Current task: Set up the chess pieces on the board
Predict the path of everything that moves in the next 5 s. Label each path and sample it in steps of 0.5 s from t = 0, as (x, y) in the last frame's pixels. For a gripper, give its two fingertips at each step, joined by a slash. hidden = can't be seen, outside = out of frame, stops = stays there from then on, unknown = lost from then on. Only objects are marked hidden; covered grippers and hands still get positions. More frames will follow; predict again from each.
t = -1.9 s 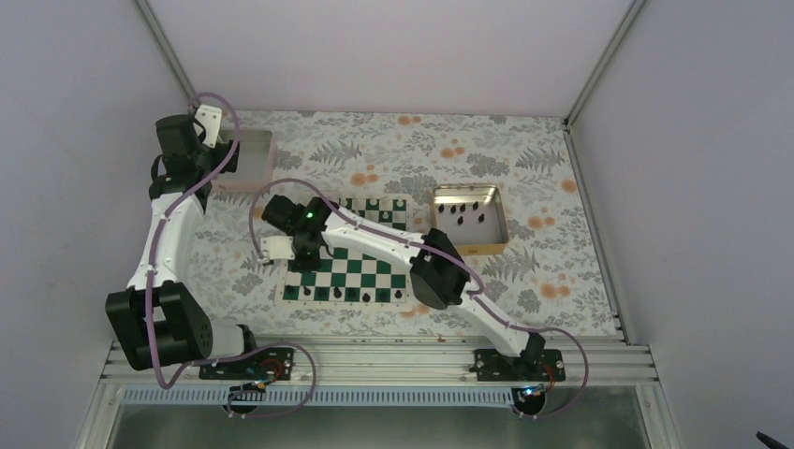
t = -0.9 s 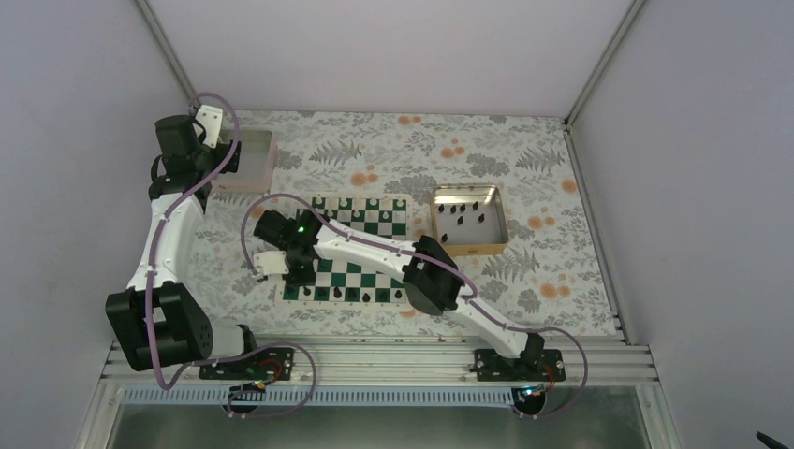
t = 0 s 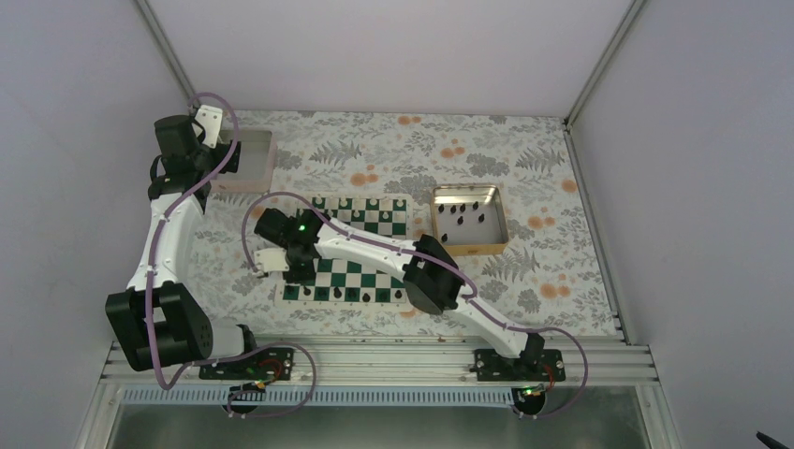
robot's left gripper: (189, 132)/(233, 142) (190, 132)/(233, 142) (192, 132)/(235, 143) (193, 132)/(236, 143) (193, 132)/(236, 143) (194, 133)/(236, 144) (195, 133)/(237, 144) (195, 133)/(238, 144) (195, 133)/(238, 144) (200, 141)/(241, 152) (215, 149)/(251, 168)
robot's right gripper: (293, 279)/(292, 271) (294, 273)/(294, 265) (293, 261)/(292, 260) (291, 265)/(291, 264) (292, 273)/(292, 272) (289, 271)/(289, 270) (289, 268)/(289, 267) (291, 269)/(291, 268) (294, 273)/(294, 272) (297, 266)/(297, 262) (337, 198)/(338, 192)

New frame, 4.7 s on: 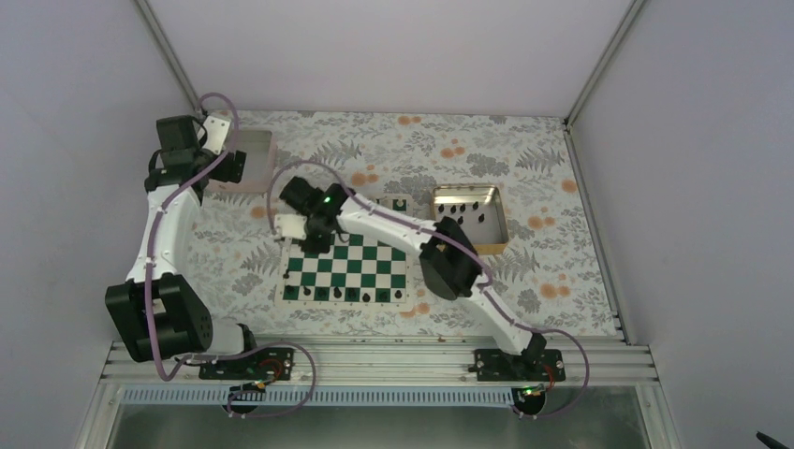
robot's left gripper: (200, 144)/(241, 157) (240, 175)/(266, 197) (275, 203)/(279, 224) (288, 236)/(289, 241) (294, 256)/(295, 258) (290, 266)/(291, 268) (287, 265)/(291, 272) (287, 268)/(291, 275) (287, 270)/(292, 277) (287, 270)/(290, 274) (288, 261)/(290, 265)
robot's right gripper: (308, 245)/(308, 240) (360, 179)/(362, 173) (400, 164)/(403, 159) (415, 171)/(418, 166) (420, 171)/(423, 166) (421, 174)/(424, 170) (421, 175)/(431, 161) stops

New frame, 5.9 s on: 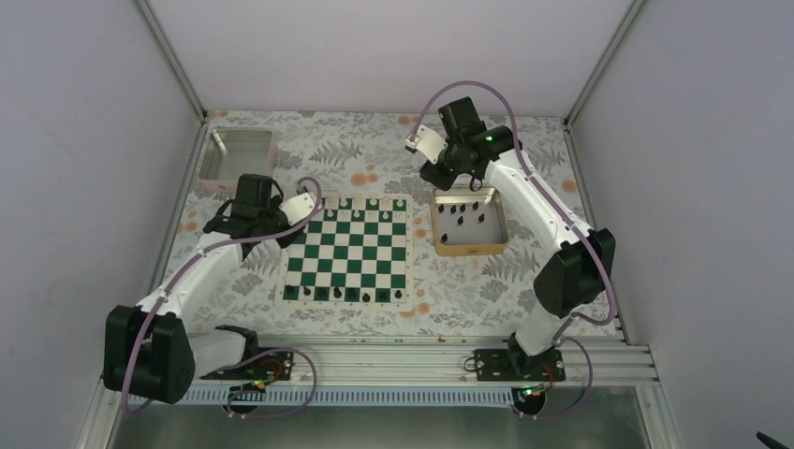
robot's left gripper: (306, 216)/(309, 220) (305, 238)/(307, 242) (306, 226)/(309, 230) (379, 173)/(381, 178) (445, 180)/(447, 184) (466, 198)/(468, 201) (475, 209)/(477, 213) (471, 208)/(477, 217) (464, 179)/(478, 201) (350, 107)/(375, 145) (271, 164)/(296, 194)
robot's right gripper: (423, 177)/(432, 164) (424, 176)/(433, 163) (425, 173)/(434, 160) (474, 163)/(486, 153) (500, 163)/(514, 154) (508, 162)/(521, 153) (507, 165)/(520, 156) (506, 165)/(519, 156) (504, 170)/(517, 161) (479, 215)/(488, 205) (465, 222)/(472, 214)

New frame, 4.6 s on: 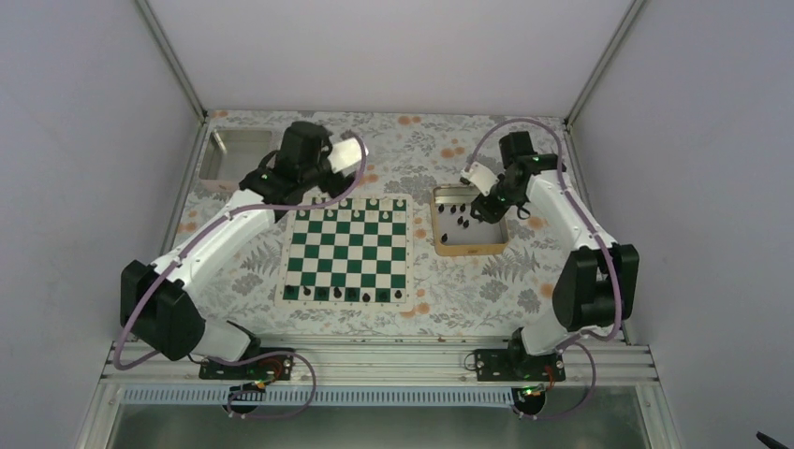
robot's left gripper: (333, 134)/(354, 171) (261, 157)/(289, 187) (256, 155)/(285, 184) (251, 152)/(282, 180) (248, 155)/(280, 183) (247, 152)/(280, 180) (247, 156)/(280, 183) (247, 156)/(280, 183) (245, 155)/(278, 182) (233, 153)/(269, 179) (205, 156)/(244, 177)
robot's right gripper: (472, 216)/(481, 206) (464, 224)/(471, 217) (464, 226)/(469, 221) (464, 222)/(469, 217) (464, 218)/(471, 213) (462, 223)/(469, 218) (463, 219)/(469, 213) (465, 223)/(471, 219) (467, 222)/(469, 221) (450, 176)/(452, 174) (354, 200)/(355, 198)

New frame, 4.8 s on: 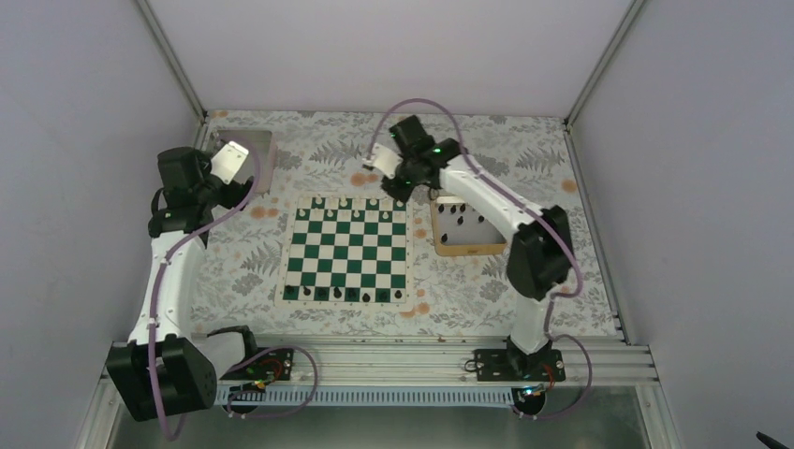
robot's left gripper: (213, 154)/(251, 177) (199, 162)/(239, 183) (194, 170)/(233, 190) (194, 170)/(233, 190) (195, 171)/(234, 191) (194, 171)/(233, 191) (193, 172)/(232, 192) (193, 174)/(232, 193) (192, 173)/(231, 192) (192, 166)/(231, 186) (193, 167)/(231, 186)
robot's right gripper: (384, 187)/(385, 185) (305, 243)/(305, 240) (293, 252)/(293, 250) (292, 273)/(292, 270) (293, 277)/(293, 275) (293, 276)/(293, 274) (293, 277)/(293, 273) (293, 278)/(293, 272) (305, 261)/(305, 254) (446, 162)/(451, 157) (452, 195)/(456, 191)

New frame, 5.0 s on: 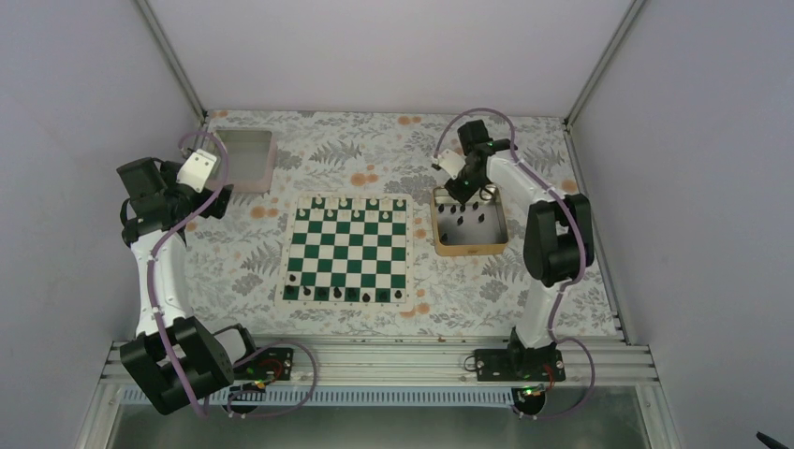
robot's right gripper: (452, 195)/(455, 192) (440, 201)/(444, 198) (439, 204)/(442, 200) (440, 204)/(444, 200) (439, 206)/(443, 202) (440, 207)/(442, 205) (411, 183)/(413, 180) (328, 237)/(328, 234) (308, 266)/(308, 263) (309, 276)/(308, 273) (308, 277)/(307, 275)

